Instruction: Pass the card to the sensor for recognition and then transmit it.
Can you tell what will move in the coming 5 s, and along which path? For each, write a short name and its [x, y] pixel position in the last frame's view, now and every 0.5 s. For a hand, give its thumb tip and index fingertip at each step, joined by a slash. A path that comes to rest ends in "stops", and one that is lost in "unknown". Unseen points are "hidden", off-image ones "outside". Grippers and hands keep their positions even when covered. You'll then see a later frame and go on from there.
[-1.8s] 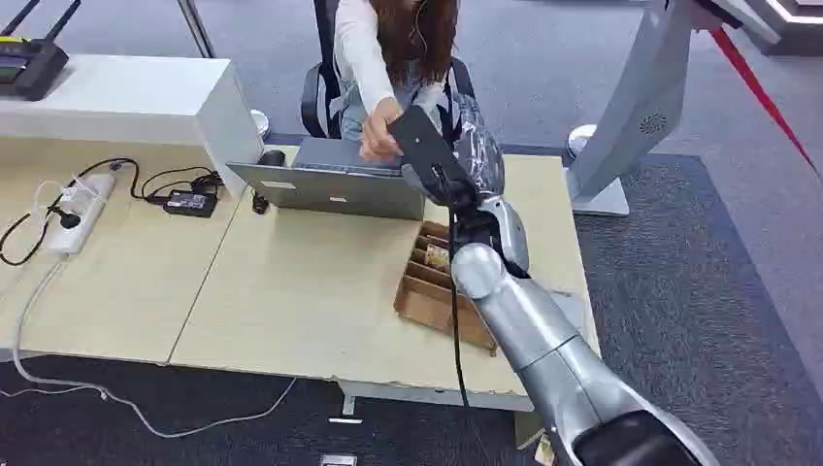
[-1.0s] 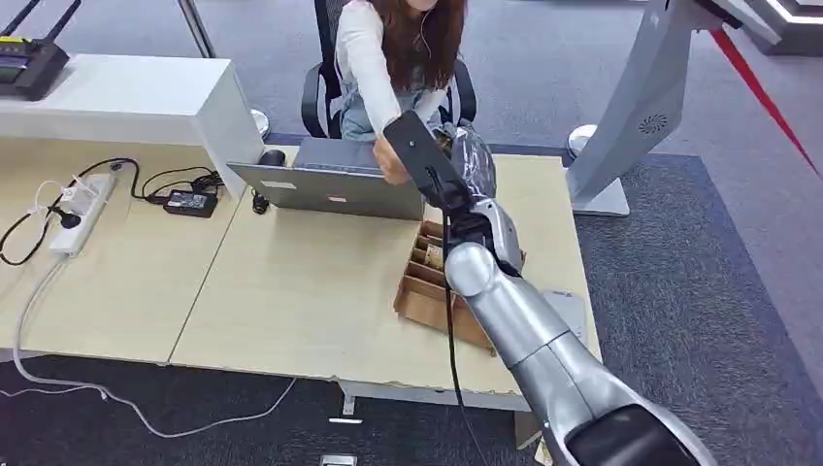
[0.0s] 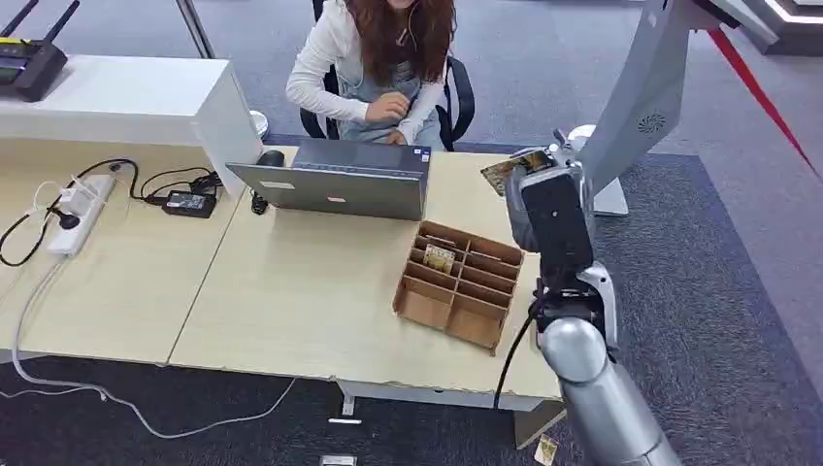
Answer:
dark gold card: [514, 171] [562, 230] [558, 251] [570, 282] [576, 298] [567, 277] [535, 250] [490, 254] [471, 255] [457, 221] [438, 190]
robot hand: [517, 171]/[534, 154] [561, 232]/[570, 215] [557, 255]/[566, 239] [567, 285]/[576, 270] [573, 302]/[582, 286] [565, 279]/[573, 264] [531, 250]/[538, 235] [483, 254]/[490, 239] [461, 257]/[469, 244] [447, 224]/[454, 210] [427, 196]/[434, 178]
human hand on the left: [400, 111]/[409, 107] [395, 130]/[403, 138] [391, 129]/[397, 134] [393, 132]/[401, 138] [395, 134]/[403, 141] [396, 135]/[404, 142] [401, 122]/[408, 123] [417, 105]/[426, 95] [451, 149]/[460, 154] [452, 183]/[439, 212] [431, 183]/[420, 210]
human hand on the right: [391, 135]/[390, 143] [386, 129]/[377, 138] [385, 127]/[374, 136] [385, 131]/[376, 139] [385, 133]/[377, 141] [386, 133]/[377, 142] [387, 133]/[380, 142] [389, 134]/[384, 142] [394, 135]/[387, 141] [398, 136]/[390, 141] outside

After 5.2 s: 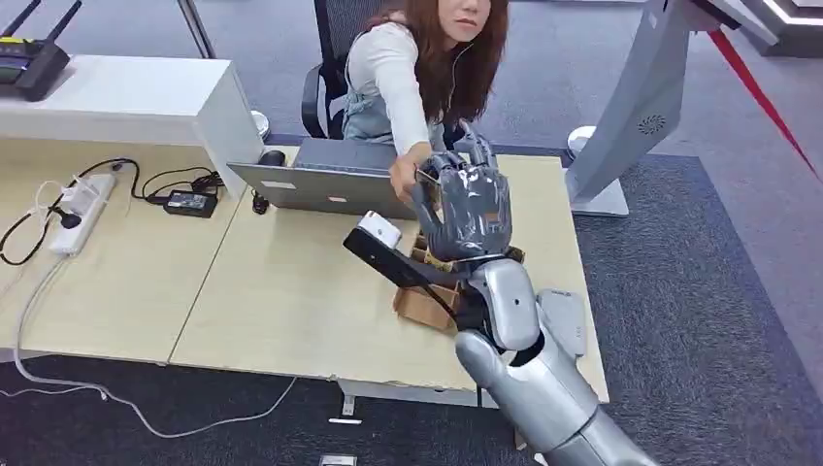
dark gold card: [431, 179] [439, 114] [393, 94] [367, 114] [370, 117] hidden hidden hidden hidden hidden hidden
robot hand: [418, 187]/[426, 166] [390, 212]/[413, 148] [388, 234]/[415, 146] [427, 241]/[445, 164] [449, 248]/[460, 185] [454, 260]/[464, 203] [456, 268]/[463, 214] [463, 271]/[469, 218] [475, 272]/[480, 220] [486, 274]/[491, 226] [487, 269]/[490, 227]
human hand on the left: [426, 176]/[418, 200] [432, 116]/[428, 130] [391, 93]/[387, 100] [362, 110]/[360, 118] [367, 111]/[363, 119] [364, 106]/[361, 115] [363, 108]/[360, 117] [367, 111]/[362, 121] [372, 111]/[366, 124] [379, 114]/[373, 129] [378, 117]/[374, 131]
human hand on the right: outside outside [395, 128]/[388, 135] [381, 119]/[374, 126] [376, 113]/[368, 120] [369, 101]/[362, 110] [366, 99]/[361, 108] [368, 104]/[362, 114] [371, 110]/[363, 121] [377, 114]/[372, 126] [380, 116]/[376, 128]

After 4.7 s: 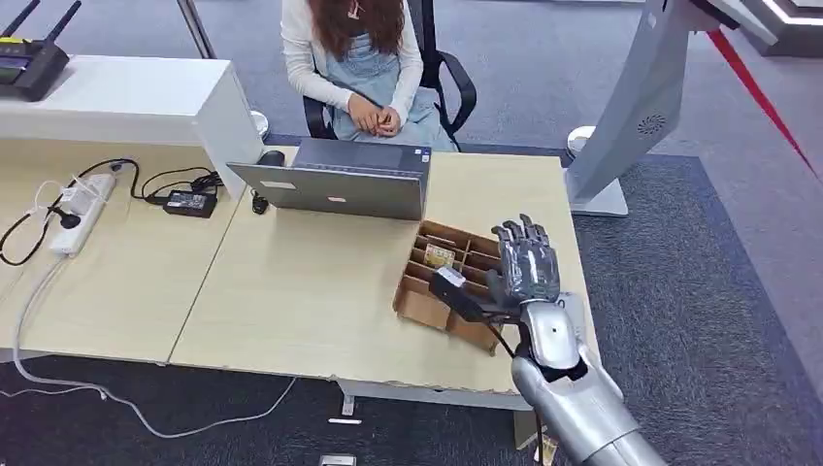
beige paper card: hidden hidden hidden hidden hidden hidden hidden [477, 196] [430, 134] [371, 123] [349, 161]
robot hand: [491, 274]/[495, 230] [483, 265]/[486, 225] [468, 257]/[471, 217] [470, 260]/[474, 224] [474, 264]/[478, 233] [478, 263]/[482, 241] [477, 245]/[481, 231] [469, 192]/[472, 179] [438, 135]/[443, 118] [388, 128]/[398, 107] [368, 166]/[377, 144]
human hand on the left: [382, 117]/[377, 131] [375, 117]/[371, 130] [372, 117]/[368, 130] [372, 117]/[368, 130] [372, 117]/[369, 130] [372, 117]/[369, 130] [372, 117]/[369, 130] [372, 109]/[375, 120] [371, 95]/[364, 114] [359, 109]/[342, 124] [342, 135]/[319, 141]

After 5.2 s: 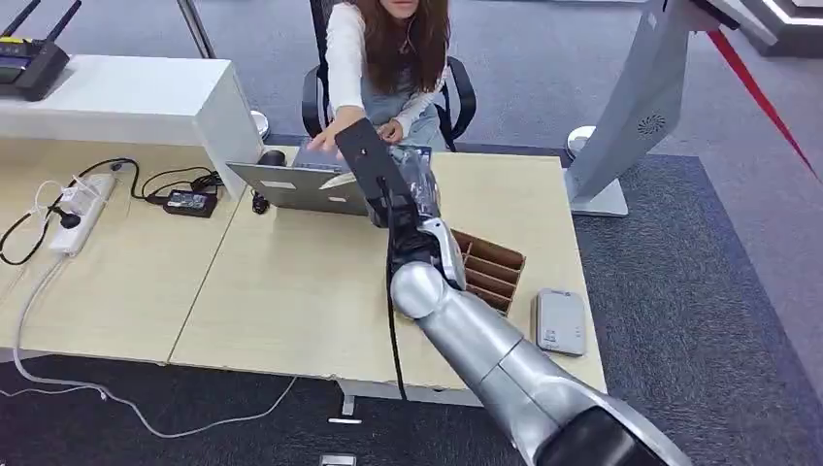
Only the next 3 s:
beige paper card: [347, 179] [342, 178] [330, 106] [343, 93] hidden hidden hidden
robot hand: [366, 184]/[374, 161] [361, 180]/[370, 156] [348, 183]/[379, 122] [414, 173]/[442, 119] [497, 200]/[531, 156] [555, 258]/[613, 206] [590, 292]/[662, 236]
human hand on the left: [336, 144]/[310, 148] [329, 166]/[302, 169] [327, 108]/[296, 120] [348, 90]/[331, 107] [364, 102]/[358, 118] [367, 116]/[362, 130] [369, 125]/[364, 138]
human hand on the right: [383, 129]/[378, 136] [385, 131]/[378, 139] [383, 130]/[377, 138] [382, 126]/[377, 135] [378, 125]/[373, 134] [372, 126]/[366, 137] [368, 127]/[361, 139]

